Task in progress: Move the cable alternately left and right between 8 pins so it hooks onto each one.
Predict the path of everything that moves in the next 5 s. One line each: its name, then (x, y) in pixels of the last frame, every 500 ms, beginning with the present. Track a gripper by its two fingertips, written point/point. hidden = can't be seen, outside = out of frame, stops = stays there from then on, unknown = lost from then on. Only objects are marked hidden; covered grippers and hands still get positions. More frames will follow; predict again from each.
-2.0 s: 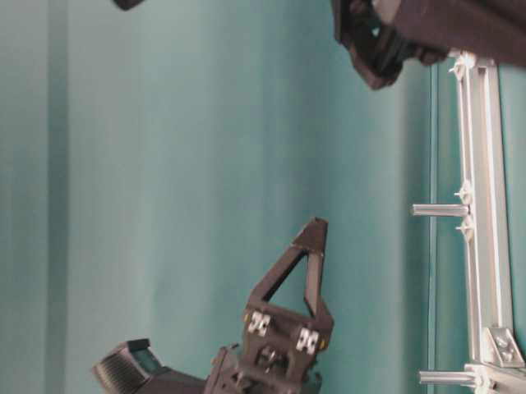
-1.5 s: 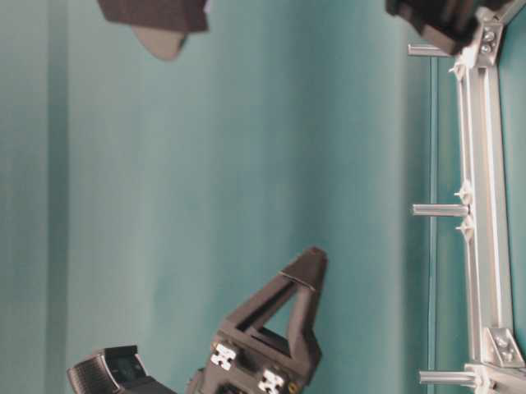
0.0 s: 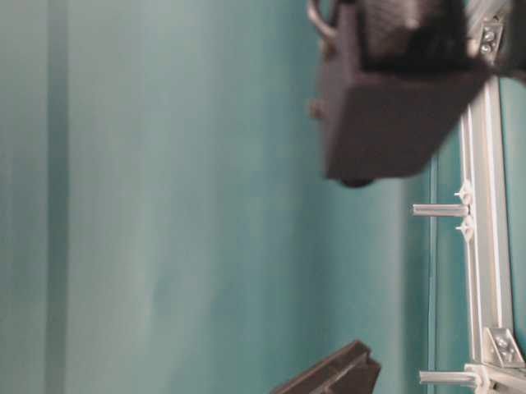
white flat cable: hidden hidden hidden hidden (524, 237) hidden hidden hidden hidden hidden (501, 318)
robot's left gripper: (337, 339)/(343, 363) outside outside outside outside outside outside stops
robot's right gripper: outside outside outside outside outside/(524, 276) outside outside outside outside outside/(518, 357) (474, 344)/(468, 325)

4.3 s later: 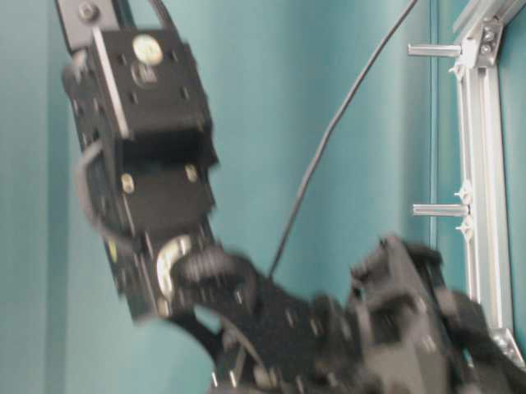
white flat cable: hidden (505, 307) (490, 355) (472, 387) (458, 390) (445, 384) (443, 371) (446, 359) (455, 347) (458, 320) (450, 296)
robot's right gripper: outside (499, 348)/(491, 326) (460, 387)/(454, 369) outside outside outside/(404, 392) (418, 374)/(412, 359) (424, 378)/(417, 362) (437, 374)/(430, 358) (435, 293)/(428, 278) (427, 224)/(420, 212)

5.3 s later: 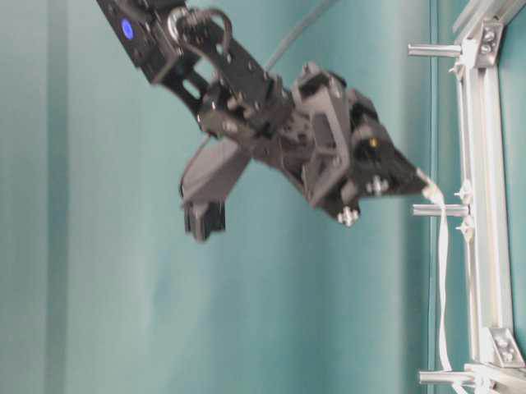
white flat cable: (443, 283) (442, 240) (440, 218) (438, 208) (444, 207) (456, 209) (458, 207) (459, 204) (458, 201) (459, 205) (460, 208)
robot's right gripper: (419, 193)/(413, 180) (410, 99)/(403, 88) (403, 52)/(396, 43) (378, 41)/(369, 35) (396, 29)/(387, 24) (424, 19)/(414, 14) (444, 13)/(437, 6) (463, 19)/(461, 9) outside (479, 9)/outside (481, 14)/outside

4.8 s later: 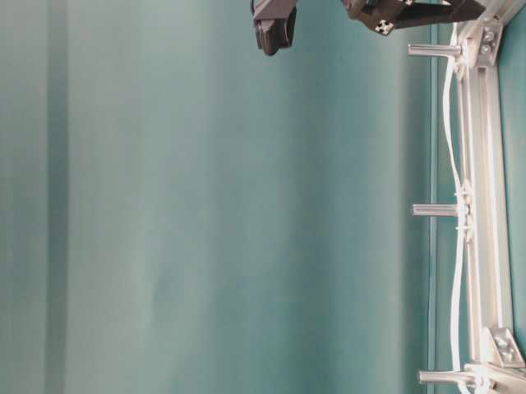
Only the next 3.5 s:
robot's right gripper: (481, 14)/outside (437, 20)/outside (379, 26)/outside outside outside outside stops

